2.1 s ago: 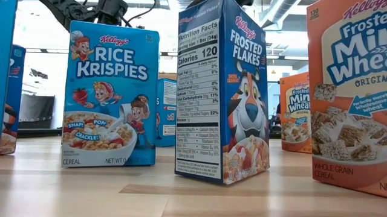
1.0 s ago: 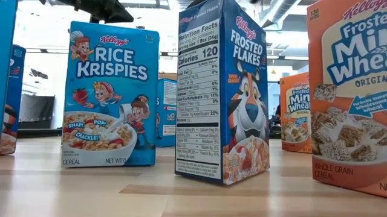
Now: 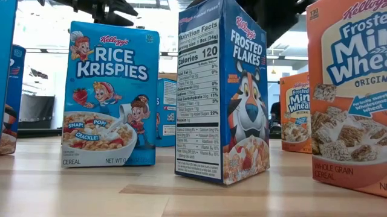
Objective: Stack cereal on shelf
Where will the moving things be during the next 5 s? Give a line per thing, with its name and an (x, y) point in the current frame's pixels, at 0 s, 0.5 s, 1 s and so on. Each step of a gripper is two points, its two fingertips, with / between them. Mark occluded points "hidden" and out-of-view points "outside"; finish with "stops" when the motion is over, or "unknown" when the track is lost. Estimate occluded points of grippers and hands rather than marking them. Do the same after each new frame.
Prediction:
robot's left gripper: (133, 23)/(137, 14) (131, 29)/(136, 20) (130, 32)/(135, 24) (129, 36)/(134, 28) (128, 37)/(133, 28) (133, 33)/(135, 20) (163, 25)/(163, 10) (185, 30)/(186, 15) (194, 36)/(196, 20) (194, 35)/(197, 23) (194, 34)/(196, 25)
robot's right gripper: (249, 62)/(229, 74) (241, 79)/(223, 87) (237, 84)/(224, 92) (238, 89)/(226, 96) (236, 90)/(228, 95) (232, 49)/(228, 56) (223, 22)/(220, 28) (214, 18)/(212, 24) (209, 18)/(208, 24) (207, 16)/(206, 22) (205, 14)/(204, 20)

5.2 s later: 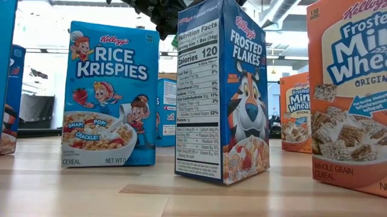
green cereal box: (197, 57) hidden hidden hidden hidden hidden hidden hidden hidden hidden (150, 2)
robot's left gripper: (194, 34)/(196, 25) (191, 23)/(194, 14) outside outside outside outside outside outside outside outside outside
robot's right gripper: (205, 14)/(204, 20) outside outside outside outside outside outside outside outside outside outside

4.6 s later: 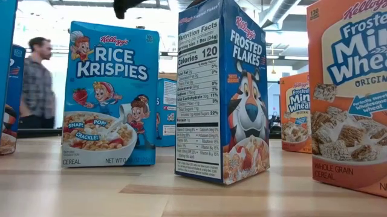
green cereal box: hidden (150, 2) (152, 33) (148, 58) hidden hidden hidden hidden hidden hidden hidden
robot's left gripper: outside outside outside outside (117, 4)/outside stops
robot's right gripper: outside outside/(159, 1) (155, 17)/(159, 26) (148, 40)/(152, 47) (147, 47)/(151, 53) (148, 50)/(152, 55) (147, 50)/(152, 55) (147, 56)/(151, 61) stops

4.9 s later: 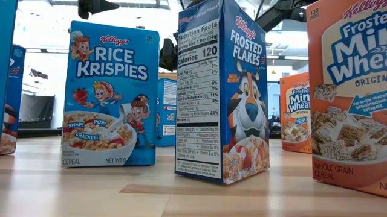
robot's left gripper: (118, 6)/outside (118, 7)/outside (118, 7)/outside (118, 7)/outside (118, 7)/outside (118, 7)/outside (118, 6)/outside (121, 6)/outside (122, 12)/outside (123, 9)/outside (127, 11)/outside
robot's right gripper: (146, 57)/(151, 62) (146, 56)/(150, 61) (146, 60)/(150, 65) (145, 62)/(150, 67) (145, 66)/(150, 72) (147, 64)/(153, 71) (167, 62)/(172, 68) (248, 38)/(250, 51) (361, 15)/(367, 29) outside outside

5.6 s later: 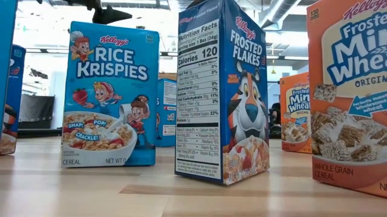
orange Frosted Mini-Wheats box: (300, 112) (300, 112) (300, 112) (300, 112) (300, 112) (300, 112) (300, 112) (300, 112) (300, 112) (295, 112) (291, 112)
robot's left gripper: (132, 15)/outside (132, 12)/outside (132, 10)/outside (132, 10)/outside (132, 11)/outside (132, 11)/outside (132, 12)/outside (132, 14)/outside (135, 13)/outside outside outside

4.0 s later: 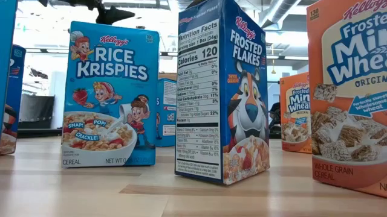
green cereal box: hidden hidden hidden hidden (226, 13) (215, 13) (205, 18) (206, 21) (196, 12) (183, 1) hidden
orange Frosted Mini-Wheats box: (300, 112) (295, 112) (291, 112) (286, 112) stops
robot's left gripper: (135, 13)/outside outside outside outside (224, 2)/outside (226, 4)/outside (225, 2)/outside outside outside outside outside

